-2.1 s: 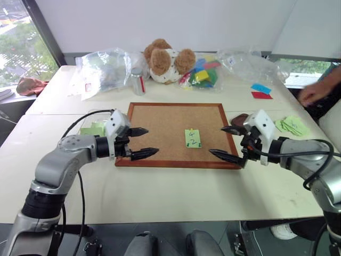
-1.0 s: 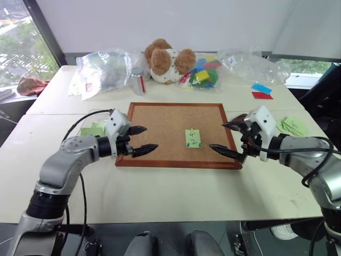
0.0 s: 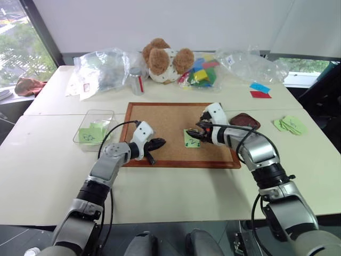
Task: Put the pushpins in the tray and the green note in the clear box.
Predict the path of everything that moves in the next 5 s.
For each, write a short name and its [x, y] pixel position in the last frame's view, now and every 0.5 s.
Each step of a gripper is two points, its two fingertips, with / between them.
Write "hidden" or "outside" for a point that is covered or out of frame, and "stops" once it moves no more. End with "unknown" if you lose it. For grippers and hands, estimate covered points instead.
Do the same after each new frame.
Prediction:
yellow pushpin: [191, 130] [191, 130] [190, 129] hidden hidden [246, 118] hidden hidden [246, 118] stops
right gripper: [196, 124]/[186, 131] [191, 125]/[183, 131] [190, 126]/[189, 128] [233, 99]/[231, 100] [245, 114]/[243, 115] [245, 118]/[240, 123] [228, 121]/[220, 126] [208, 125]/[198, 132] [198, 140]/[191, 146] [199, 141]/[196, 144] [219, 127]/[217, 129]

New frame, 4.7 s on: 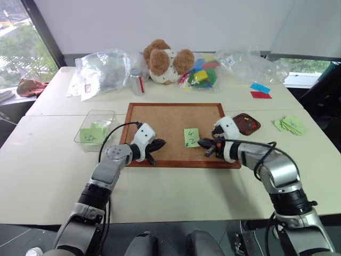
green pushpin: [199, 142] hidden hidden [248, 122] hidden [248, 122] stops
green pushpin: [187, 145] [187, 145] [187, 145] [187, 145] [187, 145] [187, 145] [187, 145] [187, 145] [192, 131] [193, 130] [192, 134]
green paper note: [192, 138] [192, 138] [192, 138] [192, 138] [192, 138] [192, 138] [192, 138] [191, 138] [197, 123] [197, 120] [193, 122]
left gripper: [164, 141]/[166, 142] [165, 141]/[167, 143] [165, 141]/[167, 143] [164, 142]/[166, 143] [164, 142]/[166, 143] [166, 142]/[168, 143] [165, 142]/[167, 143] [164, 142]/[166, 144] [165, 142]/[167, 145] [175, 128]/[178, 129] [190, 116]/[193, 115]
right gripper: [199, 141]/[197, 142] [233, 118]/[231, 120] [245, 115]/[243, 117] [244, 118]/[239, 121] [233, 114]/[223, 121] [200, 129]/[194, 133] [191, 140]/[184, 146] [187, 143]/[185, 145] [191, 130]/[190, 131] [192, 129]/[190, 130] [189, 133]/[187, 134]

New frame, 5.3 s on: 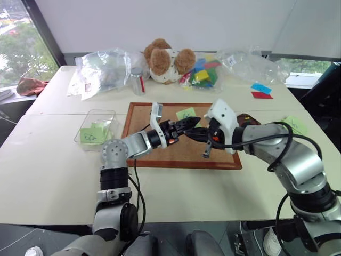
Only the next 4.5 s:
green paper note: [189, 121] [183, 123] [176, 126] [171, 117] [170, 120] [169, 115] [146, 118] [121, 125] [101, 130] [101, 129]
left gripper: [197, 119]/[201, 118] [189, 122]/[192, 121] [180, 125]/[182, 124] [175, 115]/[177, 114] [175, 118]/[177, 117] [173, 113]/[175, 112] [151, 114]/[153, 113] [126, 119]/[129, 117] [105, 119]/[109, 116] [103, 98]/[109, 96]
right gripper: [185, 132]/[184, 134] [192, 124]/[190, 126] [201, 114]/[199, 116] [253, 111]/[251, 113] [245, 118]/[238, 122] [248, 106]/[236, 111] [230, 111]/[221, 119] [211, 119]/[203, 130] [196, 126]/[190, 139] [200, 124]/[194, 137]

